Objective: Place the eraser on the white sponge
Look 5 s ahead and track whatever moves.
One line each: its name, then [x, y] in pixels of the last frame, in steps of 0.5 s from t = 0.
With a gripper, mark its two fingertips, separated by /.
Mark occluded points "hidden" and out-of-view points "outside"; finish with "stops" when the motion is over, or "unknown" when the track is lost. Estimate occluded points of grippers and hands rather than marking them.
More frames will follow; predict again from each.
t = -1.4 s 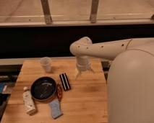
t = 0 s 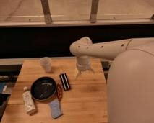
black eraser with white stripes: [65, 82] [65, 82] [65, 82] [65, 82] [65, 82] [65, 82] [65, 82] [67, 82] [67, 80] [67, 81] [67, 87]
robot's right gripper: [77, 80]/[92, 74] [77, 80]/[92, 74] [75, 79]/[90, 72] [65, 79]/[79, 70] [62, 80]/[74, 71] [61, 81]/[72, 73] [60, 84]/[71, 76] [64, 83]/[69, 80] [66, 81]/[67, 81] [69, 78]/[70, 77] [69, 84]/[70, 83]

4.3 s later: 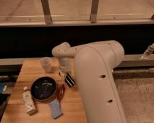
black eraser with white stripes: [67, 79] [67, 85] [66, 91] [66, 96] [64, 97] [60, 102] [58, 106] [58, 107] stops
robot's right gripper: [67, 78]/[68, 78] [70, 81]/[70, 80] [66, 90]/[67, 89] [65, 94]/[66, 93] [64, 96]/[65, 95] [60, 101]/[60, 100] [57, 106]/[58, 104] [54, 112]/[60, 102] [51, 115]/[60, 99] [51, 114]/[60, 97] [55, 107]/[65, 91]

